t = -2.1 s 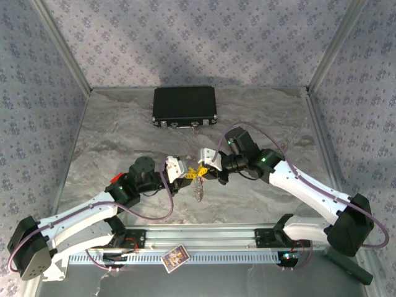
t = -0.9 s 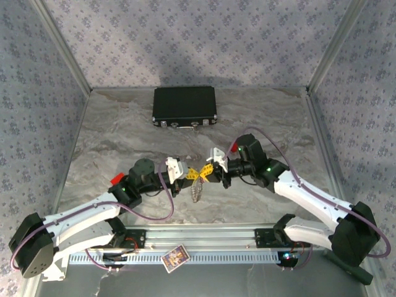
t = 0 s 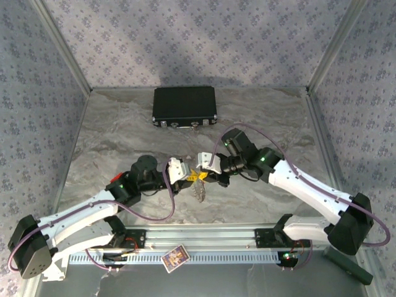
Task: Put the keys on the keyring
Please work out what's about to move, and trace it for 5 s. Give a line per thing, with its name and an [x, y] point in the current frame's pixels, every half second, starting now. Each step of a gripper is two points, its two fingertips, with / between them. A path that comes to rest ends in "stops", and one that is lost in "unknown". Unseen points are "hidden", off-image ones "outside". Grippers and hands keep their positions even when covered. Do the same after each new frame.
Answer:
robot's right gripper: [200, 177]/[200, 177] [206, 176]/[208, 168] [203, 181]/[207, 172] [203, 181]/[207, 172] [203, 177]/[205, 172] [206, 175]/[206, 175] [205, 178]/[207, 173] [209, 176]/[212, 168] [207, 173]/[209, 166] [204, 177]/[205, 172] [202, 175]/[202, 174]

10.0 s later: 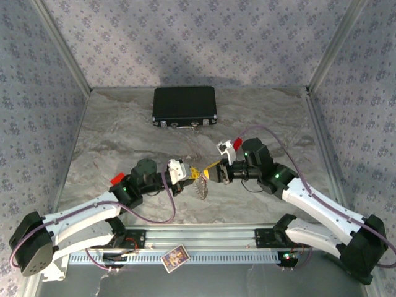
robot's right gripper: [204, 172]/[207, 170] [204, 172]/[204, 172] [204, 173]/[208, 170] [208, 189]/[211, 179] [205, 182]/[207, 176] [206, 177]/[206, 177] [207, 181]/[208, 176] [203, 177]/[205, 170] [201, 176]/[201, 175] stops

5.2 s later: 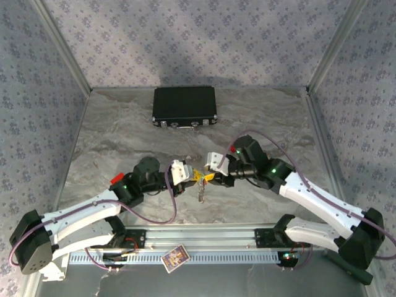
robot's right gripper: [205, 177]/[206, 169] [206, 177]/[207, 170] [204, 177]/[204, 174] [203, 176]/[203, 176] [203, 181]/[203, 174] [207, 184]/[209, 174] [205, 186]/[207, 176] [204, 184]/[207, 175] [206, 178]/[206, 177] [205, 181]/[206, 179] [207, 184]/[209, 175]

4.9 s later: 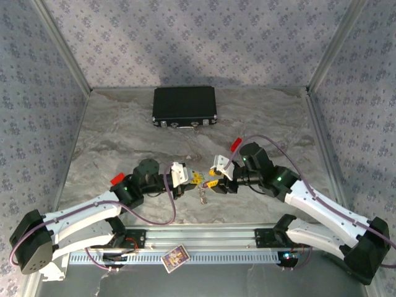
robot's right gripper: [208, 184]/[210, 174] [204, 182]/[205, 176] [204, 182]/[204, 182] [205, 182]/[205, 182] [204, 182]/[204, 176] [211, 187]/[213, 178] [206, 188]/[209, 178] [207, 186]/[209, 180] [206, 185]/[208, 181] [206, 185]/[206, 183] [204, 189]/[207, 180]

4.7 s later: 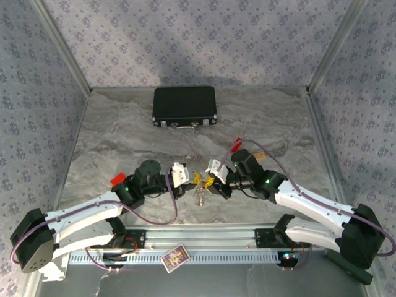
large metal keyring with small rings: [200, 193] [202, 191] [200, 190] [199, 189] [201, 189] [202, 189] [202, 189] [199, 189] [199, 189] [202, 187] [207, 184]
red-headed key: [204, 184] [203, 185] [203, 182] [204, 178] [205, 177] [205, 179] [205, 177] [206, 177] [207, 175] [207, 173] [206, 170]
robot's left gripper: [201, 179]/[201, 179] [202, 178]/[202, 178] [202, 177]/[202, 177] [202, 176]/[202, 176] [201, 175]/[201, 175] [201, 175]/[201, 175] [201, 175]/[201, 175] [201, 174]/[201, 174] [200, 175]/[200, 175] [198, 171]/[201, 177] [165, 152]/[174, 161]
robot's right gripper: [205, 186]/[205, 184] [205, 190]/[207, 181] [203, 187]/[206, 178] [202, 183]/[204, 178] [206, 176]/[206, 176] [207, 177]/[207, 176] [204, 179]/[205, 178] [206, 176]/[206, 176] [208, 174]/[208, 174] [210, 172]/[210, 172] [199, 168]/[199, 168]

